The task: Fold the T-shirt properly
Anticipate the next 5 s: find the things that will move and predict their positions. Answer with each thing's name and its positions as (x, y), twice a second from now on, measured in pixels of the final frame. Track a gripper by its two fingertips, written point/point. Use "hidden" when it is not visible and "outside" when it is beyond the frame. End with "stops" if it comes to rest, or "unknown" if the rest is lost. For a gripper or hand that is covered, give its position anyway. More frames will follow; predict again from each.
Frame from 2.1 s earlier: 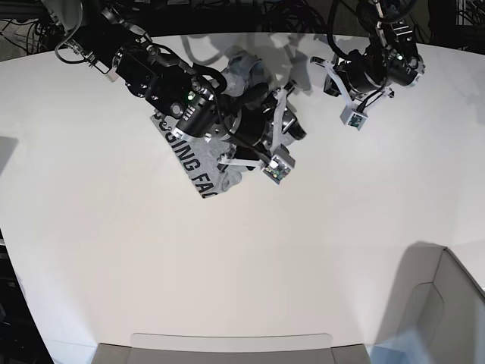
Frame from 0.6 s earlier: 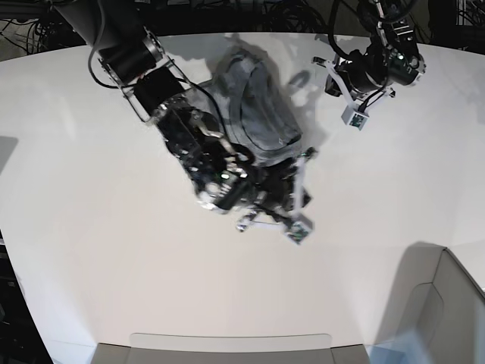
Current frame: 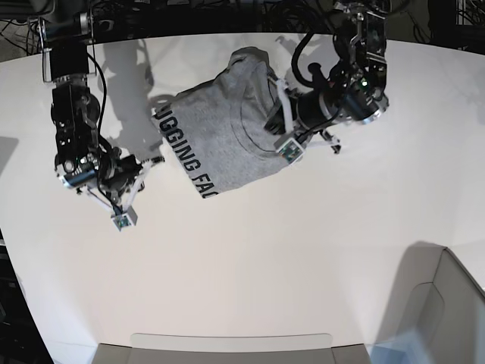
grey T-shirt with black lettering: (229, 127) (229, 127) (261, 147) (272, 153) (275, 152) (278, 150) (279, 149) (279, 151) (281, 154) (289, 163) (303, 175)
robot's left gripper: (267, 118)/(267, 118) (230, 75)/(230, 74) (308, 130)/(307, 129) (316, 157)/(315, 157) (272, 106)/(271, 105) (282, 104)/(281, 103) (346, 137)/(346, 137) (278, 141)/(277, 140) (252, 91)/(251, 91) (322, 128)/(322, 127) (307, 161)/(307, 161)
robot's right gripper: (137, 188)/(137, 188) (153, 161)/(153, 161) (211, 109)/(210, 109) (178, 139)/(178, 140) (165, 189)/(165, 189) (200, 152)/(200, 152) (214, 133)/(214, 133) (132, 163)/(131, 163) (127, 156)/(126, 156) stops

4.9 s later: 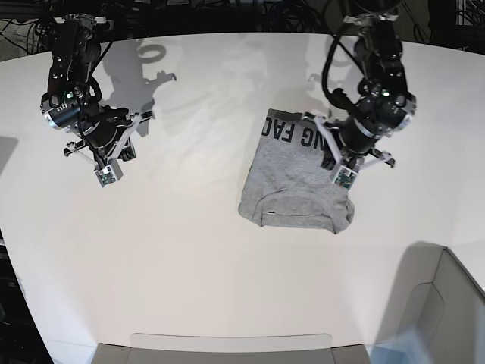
grey T-shirt with black lettering: (299, 173) (317, 185) (336, 194) (353, 189) (371, 184) stops
robot's left gripper: (326, 156)/(325, 155) (263, 157)/(263, 157) (327, 158)/(327, 158) (349, 158)/(349, 158) (363, 175)/(363, 175) (378, 130)/(378, 130) (374, 86)/(373, 86) (393, 58)/(393, 58) (373, 2)/(373, 2) outside outside
robot's right gripper: (128, 156)/(128, 156) (128, 150)/(128, 150) (125, 149)/(125, 149) (128, 151)/(128, 151) (127, 164)/(127, 164) (144, 132)/(144, 132) (167, 83)/(167, 83) (174, 46)/(174, 46) (182, 8)/(182, 8) outside outside

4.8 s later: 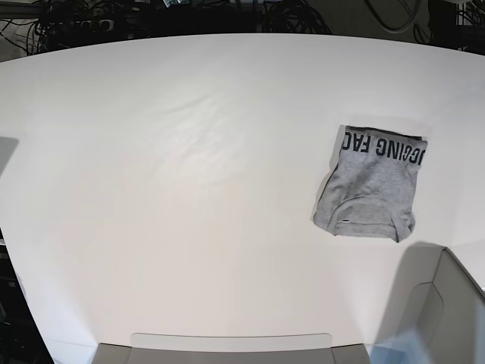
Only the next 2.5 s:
robot's right gripper: outside outside outside (113, 3)/(113, 3) (109, 8)/(109, 8) (121, 8)/(121, 8)

